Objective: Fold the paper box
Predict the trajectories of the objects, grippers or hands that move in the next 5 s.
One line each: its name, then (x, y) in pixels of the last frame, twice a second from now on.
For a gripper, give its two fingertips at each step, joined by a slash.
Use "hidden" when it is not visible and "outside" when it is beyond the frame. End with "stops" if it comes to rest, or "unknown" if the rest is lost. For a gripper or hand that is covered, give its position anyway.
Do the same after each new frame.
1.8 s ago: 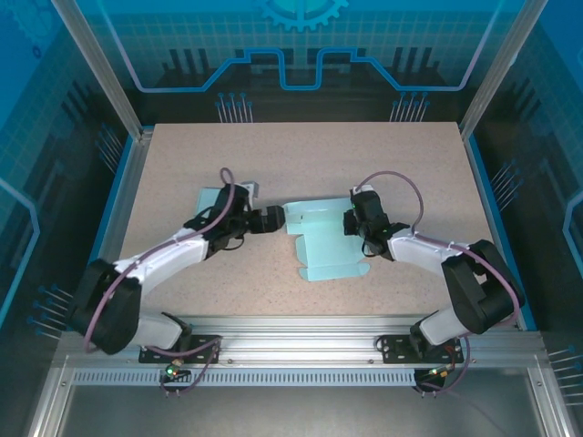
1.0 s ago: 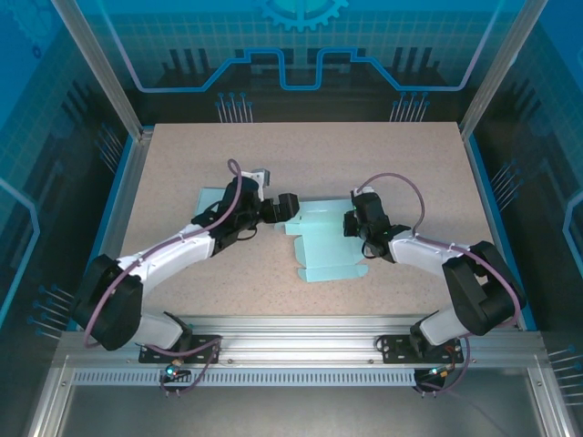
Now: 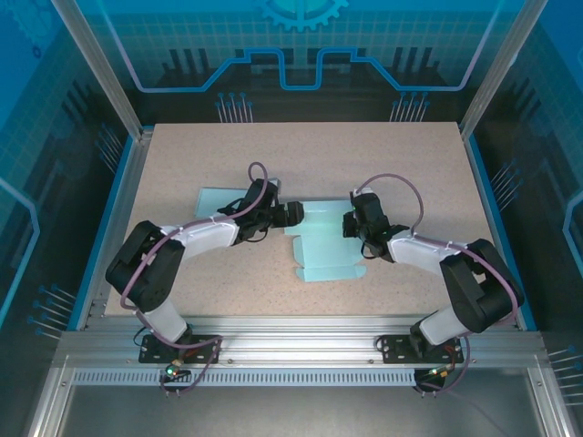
robot's left gripper: (274, 214)/(299, 212) (270, 217)/(295, 213) (254, 232)/(280, 229) (251, 245)/(276, 242) (260, 232)/(285, 228) (262, 229)/(287, 226) (258, 231)/(282, 229) (230, 217)/(254, 211) (257, 210)/(278, 209) (278, 210)/(292, 209) (281, 216)/(296, 218)
robot's right gripper: (350, 216)/(352, 216) (348, 216)/(349, 216) (347, 217)/(349, 217) (349, 213)/(350, 213) (347, 215)/(348, 215) (344, 217)/(345, 217) (342, 218)/(343, 218) (341, 217)/(343, 217) (341, 217)/(342, 217) (338, 215)/(340, 215) (337, 212)/(338, 212)

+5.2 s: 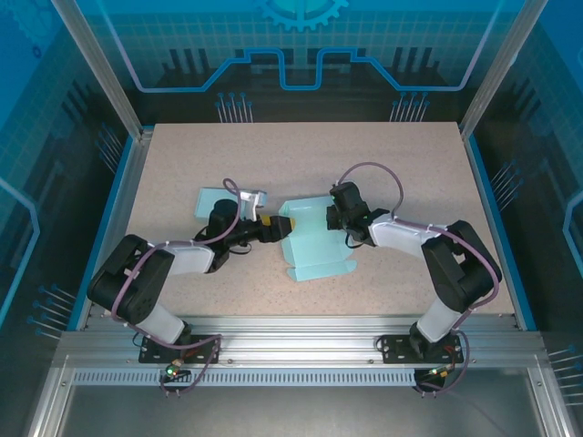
light blue foldable paper box: (316, 236) (315, 235) (311, 233) (307, 231) stops
robot's left gripper: (279, 220)/(294, 222) (280, 230)/(295, 235) (283, 219)/(298, 226) (286, 214)/(299, 219) (288, 215)/(293, 217) (283, 204)/(291, 206) (283, 211)/(294, 215) (278, 223)/(290, 228) (247, 209)/(267, 217) (246, 217)/(265, 221) (255, 219)/(272, 221)

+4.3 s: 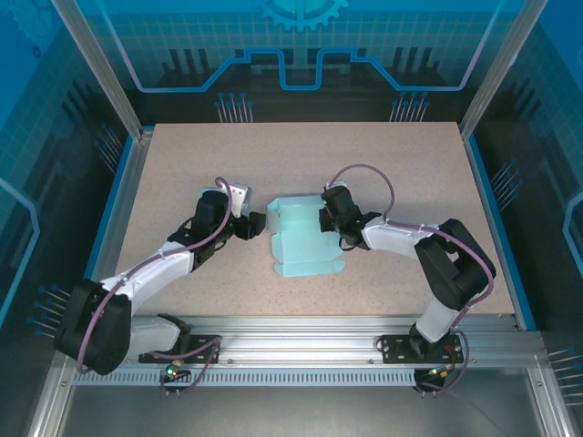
light blue foldable paper box: (305, 234) (304, 233) (303, 232) (302, 230) (301, 230) (305, 241) (312, 258) (315, 256) (315, 250) (314, 246) (313, 244)
robot's left gripper: (243, 209)/(262, 215) (249, 220)/(268, 222) (264, 221)/(278, 224) (273, 211)/(280, 212) (274, 208)/(275, 208) (274, 217)/(275, 217) (277, 252)/(278, 251) (276, 253)/(277, 253) (279, 251)/(280, 250) (280, 247)/(280, 247) (275, 246)/(275, 246)
robot's right gripper: (329, 212)/(331, 212) (329, 212)/(330, 212) (328, 212)/(329, 212) (327, 211)/(329, 211) (326, 210)/(327, 210) (328, 209)/(329, 209) (332, 236)/(334, 236) (327, 231)/(329, 230) (329, 230)/(333, 228) (333, 232)/(336, 230) (338, 234)/(341, 231)

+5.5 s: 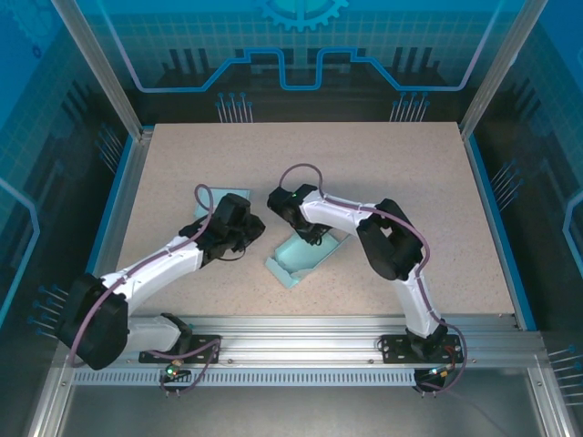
light blue foldable paper box: (307, 253) (307, 253) (307, 253) (311, 251) (322, 226) (322, 223) (322, 223) (322, 221) (322, 218) stops
robot's left gripper: (254, 231)/(260, 227) (253, 231)/(259, 229) (261, 242)/(266, 241) (271, 250)/(276, 250) (294, 254)/(300, 253) (266, 213)/(284, 213) (284, 210)/(298, 211) (289, 215)/(302, 215) (291, 219)/(302, 218) (294, 232)/(305, 231) (293, 232)/(304, 231)
robot's right gripper: (320, 234)/(331, 224) (312, 203)/(341, 188) (364, 253)/(390, 250) (340, 257)/(353, 259) (333, 203)/(343, 205) (368, 202)/(385, 209) (359, 256)/(380, 271) (334, 263)/(355, 276) (318, 253)/(340, 266) (321, 239)/(340, 249) (338, 232)/(359, 245)

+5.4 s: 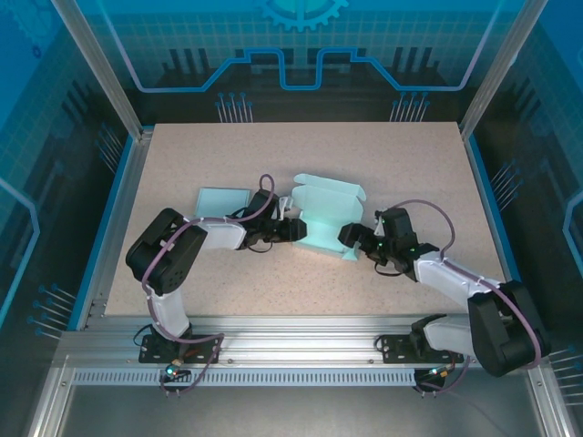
light blue foldable paper box: (327, 217) (327, 217) (324, 210) (325, 210) (326, 209) (321, 202) stops
robot's left gripper: (294, 233)/(306, 232) (294, 232)/(305, 231) (294, 232)/(305, 230) (297, 233)/(308, 232) (299, 234)/(310, 233) (298, 233)/(309, 232) (286, 224)/(299, 222) (283, 223)/(296, 222) (282, 223)/(295, 222) (282, 223)/(295, 221) (278, 219)/(292, 217)
robot's right gripper: (342, 235)/(364, 248) (343, 238)/(364, 251) (339, 228)/(355, 237) (344, 232)/(351, 236) (348, 232)/(356, 234) (347, 231)/(352, 231) (343, 230)/(345, 230) (340, 227)/(350, 224) (338, 219)/(346, 218) stops

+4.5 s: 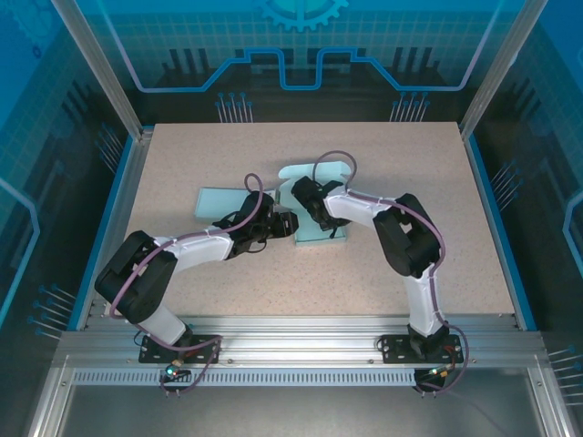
light blue foldable paper box: (318, 202) (317, 202) (316, 201) (316, 201) (316, 201) (316, 201) (316, 201) (316, 194) (315, 186) (316, 186) (316, 192)
robot's left gripper: (282, 223)/(295, 221) (278, 219)/(292, 217) (268, 213)/(284, 212) (249, 187)/(279, 189) (266, 181)/(285, 188) (273, 181)/(287, 189) (279, 183)/(289, 189) (289, 186)/(289, 186) (290, 176)/(290, 176) (290, 178)/(290, 178) (291, 189)/(291, 189)
robot's right gripper: (342, 218)/(344, 217) (339, 220)/(346, 217) (328, 212)/(352, 206) (358, 201)/(394, 200) (351, 196)/(374, 196) (342, 186)/(356, 186) (340, 188)/(351, 187) (341, 187)/(342, 187) (339, 172)/(340, 171) (337, 169)/(338, 169) (338, 183)/(338, 182)

